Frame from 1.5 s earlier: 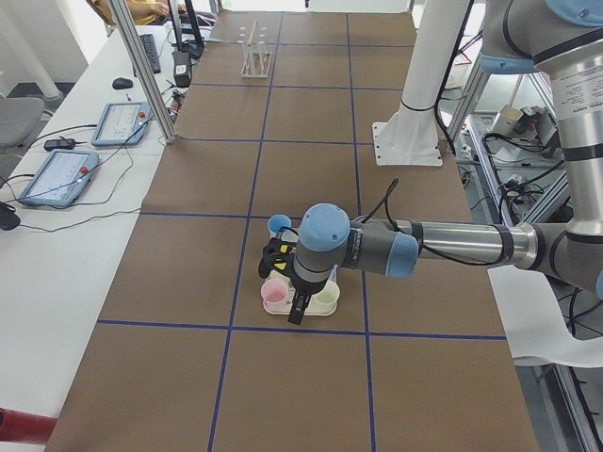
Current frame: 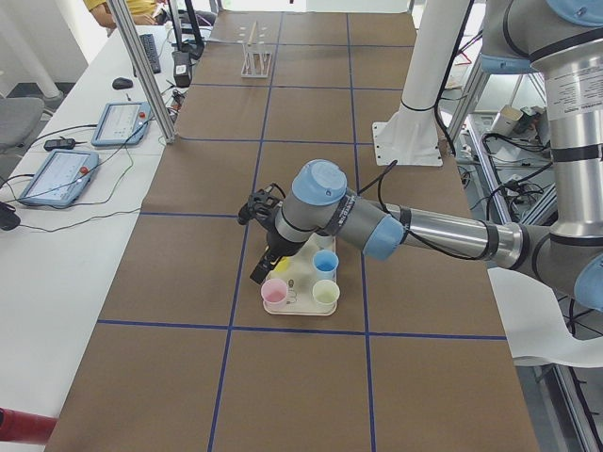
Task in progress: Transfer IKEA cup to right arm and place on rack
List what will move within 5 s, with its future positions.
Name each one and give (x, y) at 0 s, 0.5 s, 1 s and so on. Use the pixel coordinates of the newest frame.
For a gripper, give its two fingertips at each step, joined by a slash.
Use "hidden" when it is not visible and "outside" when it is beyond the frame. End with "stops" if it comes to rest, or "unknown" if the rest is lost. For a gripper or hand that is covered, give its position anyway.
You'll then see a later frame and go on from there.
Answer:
pink cup: (274, 295) (274, 295) (274, 295) (274, 295) (274, 295) (274, 295) (274, 295) (269, 289) (254, 272) hidden hidden
robot's left gripper: (252, 273)/(274, 248) (237, 264)/(260, 241) (241, 284)/(263, 261) (251, 303)/(269, 279) (257, 312)/(274, 288) (258, 315)/(273, 293) (265, 304)/(271, 297) (266, 296)/(266, 295) (250, 286)/(250, 285) (242, 212)/(243, 212) (275, 151)/(275, 150)
robot's right gripper: (291, 2)/outside (289, 7)/outside (292, 27)/(284, 21) (298, 45)/(290, 40) (299, 46)/(291, 41) (299, 47)/(291, 41) (300, 46)/(291, 41) (298, 46)/(290, 41) (293, 50)/(282, 46) (288, 66)/(275, 61) (300, 83)/(284, 78)

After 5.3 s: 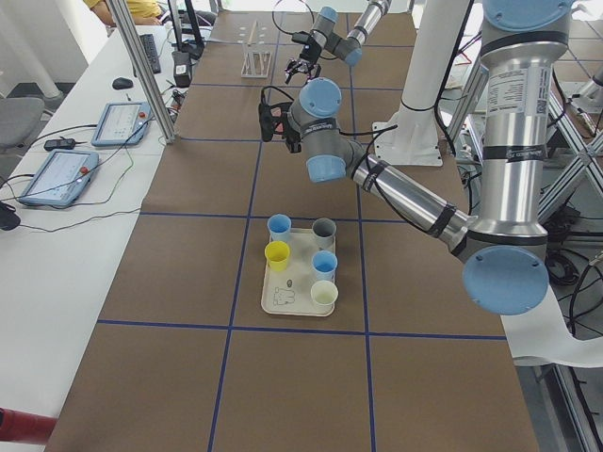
pink cup: hidden hidden (297, 84) (306, 83) (315, 82) (320, 83) (321, 86) stops
robot's left gripper: (288, 132)/(288, 131) (298, 103)/(298, 102) (305, 90)/(305, 89) (317, 84)/(317, 84) (322, 87)/(322, 87) (327, 95)/(327, 94) (329, 98)/(329, 98) (328, 100)/(327, 99) (327, 101)/(327, 101) (327, 100)/(327, 100) (327, 105)/(326, 93)
robot's right gripper: (305, 88)/(288, 83) (313, 93)/(294, 88) (326, 95)/(305, 92) (334, 95)/(312, 94) (336, 92)/(314, 91) (337, 91)/(315, 90) (337, 91)/(315, 90) (337, 90)/(315, 89) (337, 90)/(316, 89) stops

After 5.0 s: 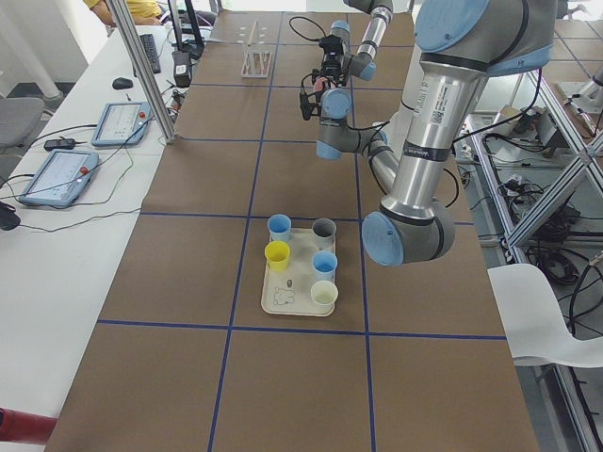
pink cup: (322, 89) (318, 90) (285, 73) (261, 55) (249, 37) (238, 19) (233, 12) (236, 19) (238, 25) (240, 31) (241, 36)
robot's left gripper: (327, 105)/(326, 93) (312, 127)/(312, 102) (297, 174)/(302, 148) (276, 219)/(288, 194) (271, 244)/(287, 219) stops
robot's right gripper: (336, 93)/(320, 92) (325, 95)/(310, 93) (293, 78)/(279, 75) (264, 52)/(251, 45) (244, 17)/(231, 10) outside (240, 9)/(230, 10) (243, 15)/(233, 16) (246, 19)/(236, 20) (247, 23)/(237, 26) (248, 25)/(237, 27)

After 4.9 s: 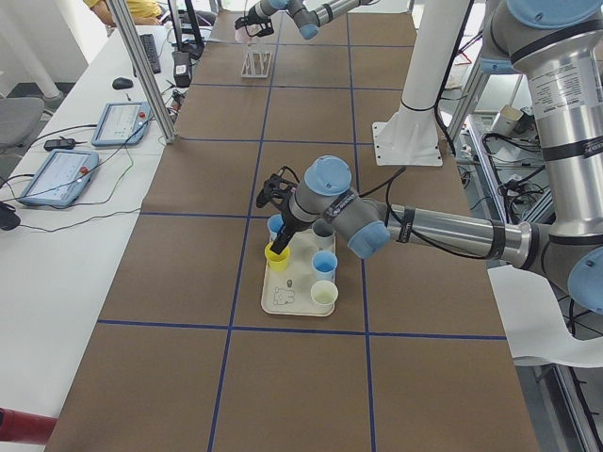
yellow cup: (277, 255) (277, 255) (277, 255) (277, 255) (277, 255) (277, 255) (277, 255) (277, 255) (276, 254) (271, 251) (267, 248)
robot's left gripper: (275, 247)/(290, 222) (273, 247)/(289, 221) (272, 252)/(287, 226) (262, 263)/(277, 238) (258, 269)/(270, 243) (263, 269)/(272, 244) (268, 270)/(276, 248) (273, 263)/(276, 256) (273, 264)/(275, 259) (273, 260)/(273, 259) (263, 250)/(263, 249)
robot's right gripper: (248, 25)/(238, 27) (249, 24)/(236, 27) (248, 27)/(233, 23) (262, 42)/(246, 29) (281, 61)/(265, 48) (291, 67)/(275, 56) (292, 68)/(277, 58) (293, 69)/(277, 58) (293, 69)/(277, 58) (294, 70)/(278, 59) (303, 79)/(285, 70)

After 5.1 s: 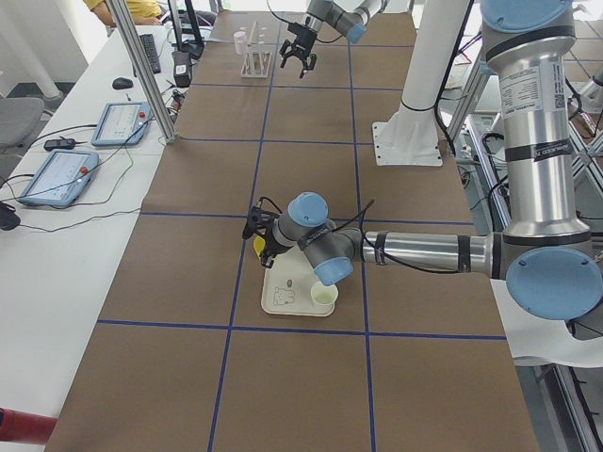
yellow cup: (266, 247) (279, 187) (291, 128) (305, 93) (316, 88) (319, 90) (321, 91) (323, 93) (318, 93) (309, 92) (294, 86)
robot's left gripper: (264, 238)/(264, 237) (278, 173)/(278, 172) (297, 121)/(297, 120) (315, 100)/(315, 100) (319, 102)/(319, 102) (323, 105)/(323, 104) (327, 106)/(327, 106) (328, 106)/(328, 106) (329, 111)/(328, 100) (321, 127)/(319, 103) (307, 147)/(309, 125)
robot's right gripper: (307, 82)/(289, 73) (320, 94)/(300, 89) (329, 101)/(308, 96) (335, 103)/(314, 98) (338, 103)/(317, 99) (339, 103)/(317, 99) (339, 102)/(317, 98) (338, 102)/(317, 98) (336, 104)/(320, 101) (326, 105)/(311, 100) (294, 96)/(281, 89)

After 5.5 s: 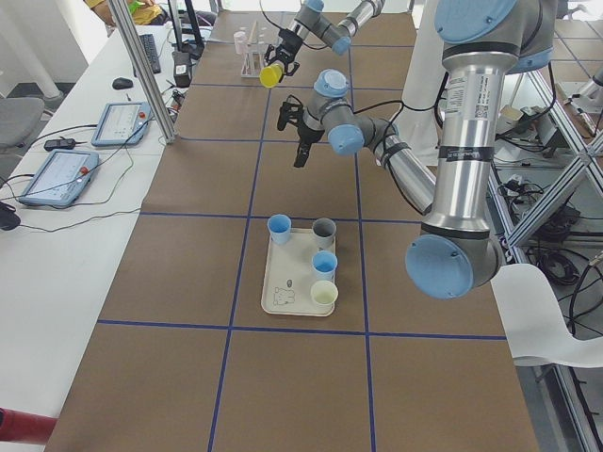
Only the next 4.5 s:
yellow cup: (271, 74) (257, 52) (243, 30) (237, 22) (238, 27) (238, 33) (239, 39) (239, 46) stops
robot's left gripper: (287, 186)/(296, 165) (278, 212)/(292, 191) stops
robot's right gripper: (268, 61)/(255, 52) (253, 31)/(241, 24) (243, 13)/(232, 12) (240, 18)/(229, 18) (241, 23)/(231, 22) (243, 27)/(233, 27) (245, 30)/(235, 30) (246, 31)/(235, 32) (247, 31)/(234, 31) (247, 31)/(233, 27)

